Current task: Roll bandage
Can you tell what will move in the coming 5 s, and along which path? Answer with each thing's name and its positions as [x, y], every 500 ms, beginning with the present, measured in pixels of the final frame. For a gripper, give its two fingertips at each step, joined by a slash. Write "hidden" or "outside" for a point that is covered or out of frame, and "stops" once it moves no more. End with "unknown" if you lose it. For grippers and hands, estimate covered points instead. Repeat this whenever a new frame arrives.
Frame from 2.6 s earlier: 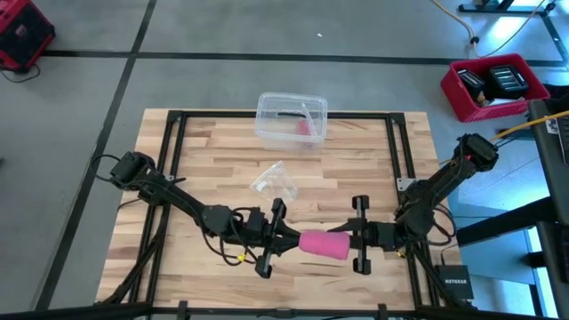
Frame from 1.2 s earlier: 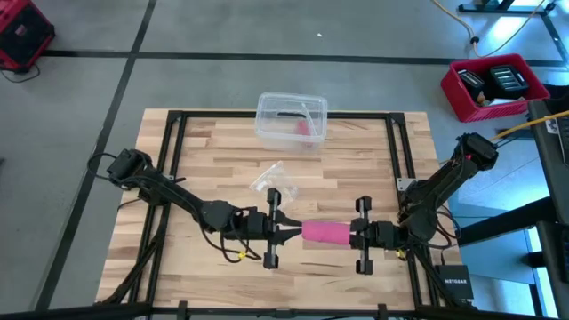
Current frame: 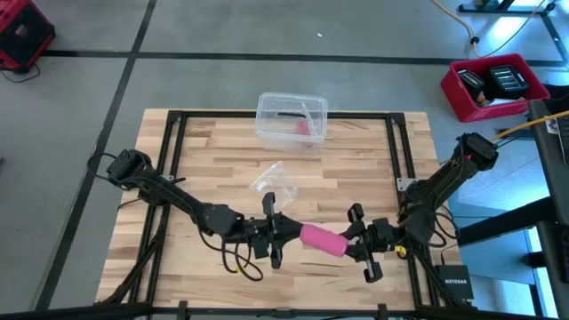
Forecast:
pink bandage roll: [324, 240] [323, 239] [322, 237] [321, 236] [319, 236] [318, 236] [314, 244] [282, 280] [262, 302] stops
robot's left gripper: [310, 227]/[310, 228] [310, 225]/[310, 227] [310, 222]/[310, 224] [310, 222]/[310, 223] [310, 221]/[310, 223] [310, 221]/[310, 222] [308, 226]/[308, 228] [300, 233]/[300, 234] [290, 228]/[290, 230] [284, 239]/[284, 249] [263, 279]/[260, 293]
robot's right gripper: [332, 249]/[330, 243] [332, 251]/[330, 244] [334, 249]/[331, 242] [332, 248]/[329, 241] [331, 245]/[329, 239] [332, 248]/[329, 242] [333, 258]/[329, 252] [332, 267]/[330, 260] [330, 248]/[330, 242] [331, 253]/[331, 247] [328, 258]/[327, 250]

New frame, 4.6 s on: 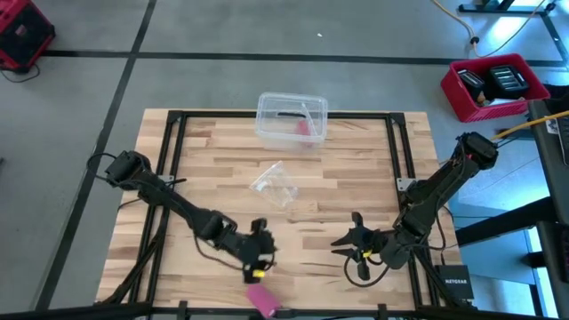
pink bandage roll: [263, 301] [264, 301] [264, 301] [273, 293] [292, 276] [298, 270] [300, 267] [300, 269] [298, 273] [295, 278] [293, 281]
robot's left gripper: [278, 250]/[277, 261] [262, 281]/[259, 294] [261, 293]/[257, 306] [278, 257]/[279, 270] [271, 268]/[270, 281] [286, 264]/[285, 276] [294, 259]/[294, 270] [300, 250]/[300, 261] [290, 265]/[291, 277] [286, 271]/[287, 282] [284, 272]/[285, 283]
robot's right gripper: [331, 252]/[331, 246] [326, 262]/[326, 253] [328, 271]/[327, 256] [324, 261]/[324, 246] [324, 260]/[324, 245] [324, 263]/[324, 247] [320, 267]/[320, 251] [321, 265]/[321, 250] [322, 272]/[321, 257] [306, 281]/[301, 266] [302, 288]/[297, 274]

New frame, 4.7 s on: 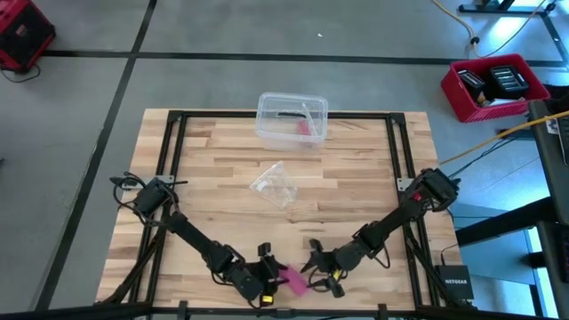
robot's right gripper: [305, 286]/[300, 272] [302, 288]/[297, 274] [298, 289]/[294, 275] [302, 280]/[300, 265] [299, 283]/[296, 268] [304, 280]/[301, 266] [302, 285]/[299, 271] [300, 273]/[298, 258] [284, 262]/[284, 248] [282, 265]/[283, 251] [287, 268]/[286, 254]

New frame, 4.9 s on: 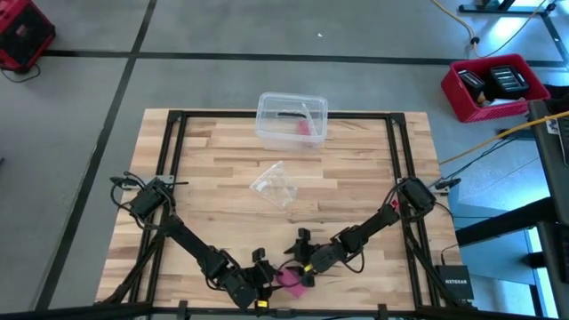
robot's right gripper: [285, 269]/[284, 255] [304, 277]/[302, 262] [304, 280]/[302, 264] [302, 284]/[300, 269] [303, 284]/[301, 269] [298, 275]/[296, 259] [296, 271]/[295, 256] [293, 279]/[292, 264] [292, 281]/[291, 266] [297, 276]/[296, 261] [287, 275]/[287, 260]

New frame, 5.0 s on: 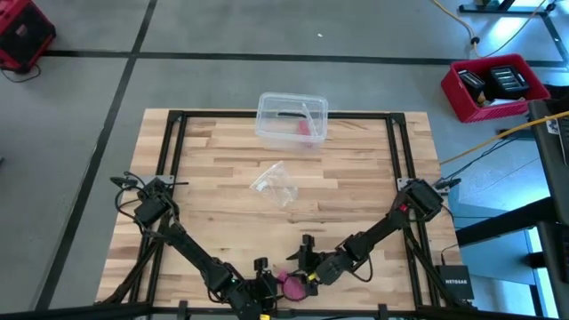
clear plastic bag: [275, 185] [275, 185] [275, 185] [275, 185] [275, 185] [275, 185] [275, 185] [278, 190] [284, 198] [290, 204] [300, 218]
robot's left gripper: [283, 280]/[284, 291] [283, 281]/[284, 292] [284, 279]/[284, 290] [285, 277]/[286, 289] [285, 277]/[286, 289] [284, 273]/[286, 285] [282, 214]/[285, 224] [286, 193]/[288, 203] [292, 214]/[295, 223] [289, 210]/[289, 221] [287, 185]/[288, 192]
robot's right gripper: [287, 275]/[287, 260] [284, 280]/[283, 265] [305, 286]/[303, 270] [303, 291]/[301, 276] [300, 295]/[297, 280] [317, 270]/[316, 255] [320, 241]/[320, 226] [308, 223]/[311, 210] [309, 216]/[312, 203] [308, 221]/[310, 207] [310, 213]/[315, 202]

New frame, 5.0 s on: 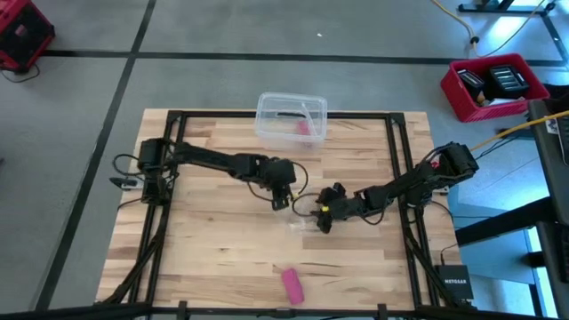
clear plastic bag: [300, 218] [301, 224] [303, 227] [304, 220] [303, 207] [302, 196] [306, 194] [309, 193] stops
robot's left gripper: [287, 185]/[288, 192] [292, 204]/[293, 210] [296, 210]/[296, 214] [296, 200]/[296, 200] [299, 181]/[299, 181] [300, 180]/[300, 181] [305, 182]/[305, 183] [308, 188]/[308, 195] [314, 182]/[314, 192] [316, 180]/[316, 188] [316, 184]/[317, 186]
robot's right gripper: [310, 213]/[315, 202] [312, 214]/[315, 205] [312, 211]/[316, 202] [317, 211]/[319, 200] [323, 194]/[324, 179] [317, 191]/[320, 177] [318, 188]/[318, 187] stops

